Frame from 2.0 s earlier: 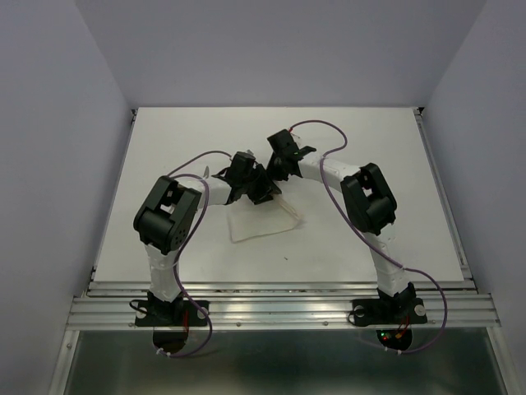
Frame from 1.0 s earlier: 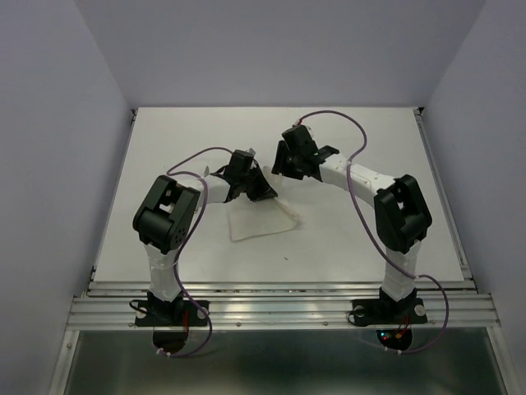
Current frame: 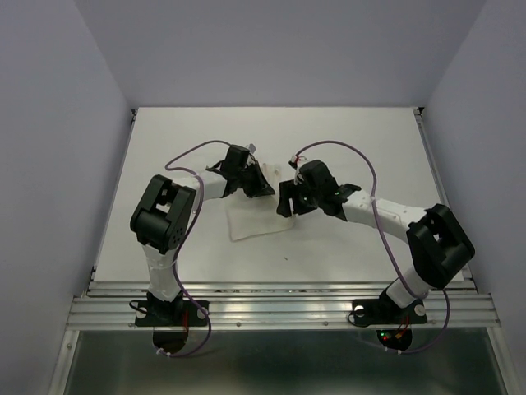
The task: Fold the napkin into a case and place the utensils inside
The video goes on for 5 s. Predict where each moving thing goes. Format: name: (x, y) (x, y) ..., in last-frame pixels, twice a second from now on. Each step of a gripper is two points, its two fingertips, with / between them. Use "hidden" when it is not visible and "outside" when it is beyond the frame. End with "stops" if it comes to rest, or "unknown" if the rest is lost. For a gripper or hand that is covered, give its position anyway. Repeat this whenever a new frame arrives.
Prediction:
robot's left gripper: (273, 192)/(273, 192) (269, 191)/(269, 191) (265, 190)/(265, 190) (262, 195)/(262, 195) (260, 196)/(260, 196) (259, 196)/(259, 196) (258, 197)/(258, 197) (261, 199)/(261, 199) (269, 203)/(269, 203) (258, 194)/(267, 193) (278, 216)/(278, 216)
robot's right gripper: (277, 210)/(292, 206) (286, 195)/(299, 194) (287, 199)/(287, 199) (281, 207)/(281, 207) (274, 215)/(274, 215) (271, 219)/(271, 219) (270, 219)/(270, 219) (271, 221)/(271, 221) (284, 228)/(284, 228) stops

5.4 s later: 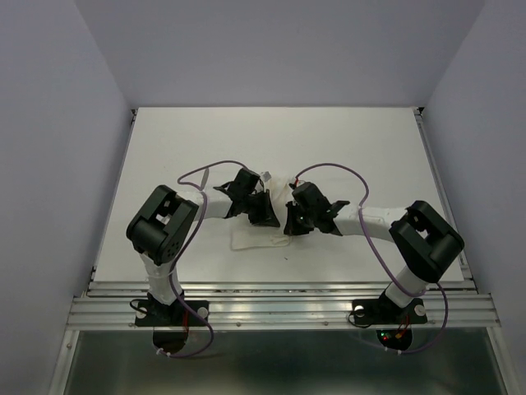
robot's left gripper: (279, 224)/(279, 224) (279, 225)/(279, 225) (279, 225)/(279, 225) (279, 225)/(279, 225) (279, 225)/(279, 225) (279, 225)/(279, 225) (279, 225)/(279, 225) (280, 225)/(280, 225) (279, 224)/(279, 224) (273, 222)/(273, 222) (258, 198)/(270, 196)
robot's right gripper: (285, 231)/(285, 231) (292, 193)/(301, 194) (280, 192)/(288, 194) (276, 185)/(280, 187) (274, 185)/(283, 188) (277, 186)/(279, 187) (271, 182)/(272, 182) stops

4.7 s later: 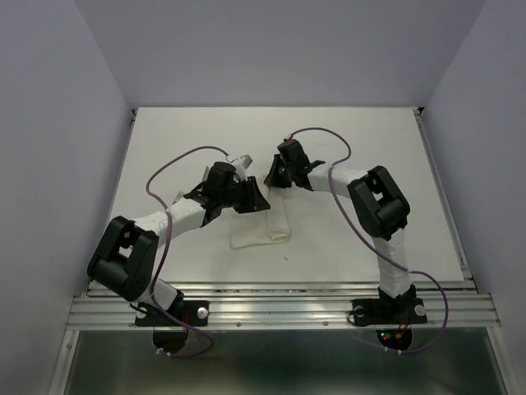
robot's left gripper: (264, 207)/(270, 207) (261, 197)/(266, 196) (270, 192)/(270, 192) (271, 195)/(271, 195) (271, 195)/(271, 195) (270, 195)/(270, 195) (270, 195)/(270, 195) (267, 192)/(267, 192) (265, 168)/(265, 168) (267, 174)/(267, 174) (267, 176)/(267, 176)
robot's right gripper: (267, 182)/(269, 182) (267, 181)/(270, 182) (268, 181)/(270, 182) (266, 181)/(271, 182) (274, 173)/(282, 175) (279, 182)/(279, 182) (274, 183)/(274, 183) (271, 183)/(271, 183) stops

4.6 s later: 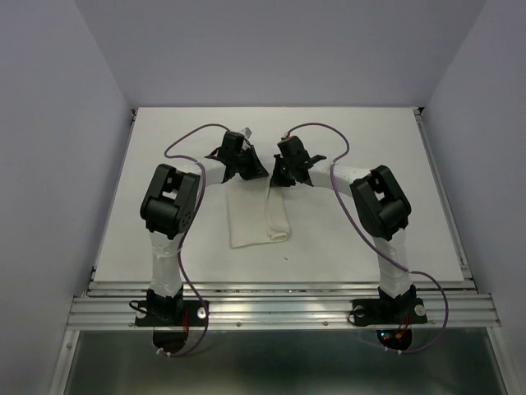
robot's left gripper: (267, 174)/(267, 174) (267, 176)/(267, 176) (264, 172)/(264, 172) (260, 173)/(260, 173) (258, 173)/(258, 173) (253, 173)/(253, 173) (259, 181)/(259, 181) stops
robot's right gripper: (270, 184)/(270, 184) (267, 181)/(267, 181) (265, 178)/(265, 178) (262, 176)/(262, 176) (259, 176)/(259, 176) (258, 176)/(258, 176) (257, 176)/(257, 176) (259, 178)/(259, 178) (272, 204)/(272, 204) (270, 226)/(270, 226) (264, 232)/(264, 232)

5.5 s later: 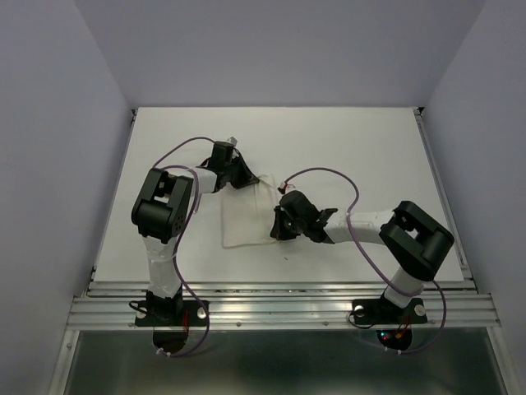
white cloth napkin: (249, 211) (258, 221) (263, 224) (265, 225) (265, 225) (265, 225) (265, 225) (265, 225) (265, 225) (262, 223) (253, 215)
robot's left gripper: (257, 180)/(257, 180) (260, 191)/(260, 191) (261, 193)/(261, 193) (261, 194)/(261, 194) (260, 194)/(260, 194) (259, 187)/(259, 187) (262, 181)/(262, 181) (263, 184)/(263, 184) (263, 184)/(263, 184) (262, 180)/(262, 180) (251, 155)/(251, 155)
robot's right gripper: (273, 235)/(273, 235) (292, 239)/(292, 239) (297, 229)/(297, 229) (275, 185)/(275, 185) (269, 186)/(269, 186) (269, 185)/(269, 185) (268, 186)/(268, 186) (268, 182)/(269, 182) (288, 207)/(289, 207) (288, 237)/(289, 237) (279, 231)/(279, 231)

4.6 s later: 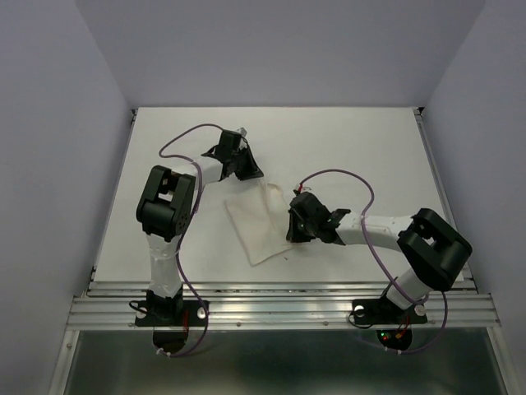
white cloth napkin: (261, 223) (252, 214) (255, 215) (259, 218) (262, 224) (265, 225) (265, 226) (263, 225) stops
robot's left gripper: (262, 175)/(262, 175) (247, 157)/(247, 157) (232, 198)/(232, 198) (233, 203)/(233, 203) (255, 199)/(255, 199) (241, 187)/(252, 185) (239, 190)/(250, 188) (235, 199)/(246, 197) (235, 199)/(246, 196) (237, 197)/(243, 195) (244, 196)/(244, 196)
robot's right gripper: (287, 237)/(288, 237) (276, 229)/(276, 229) (277, 201)/(280, 201) (270, 199)/(271, 198) (289, 220)/(292, 220) (308, 191)/(311, 192) (300, 194)/(302, 194) (289, 192)/(291, 192) (283, 189)/(285, 190) stops

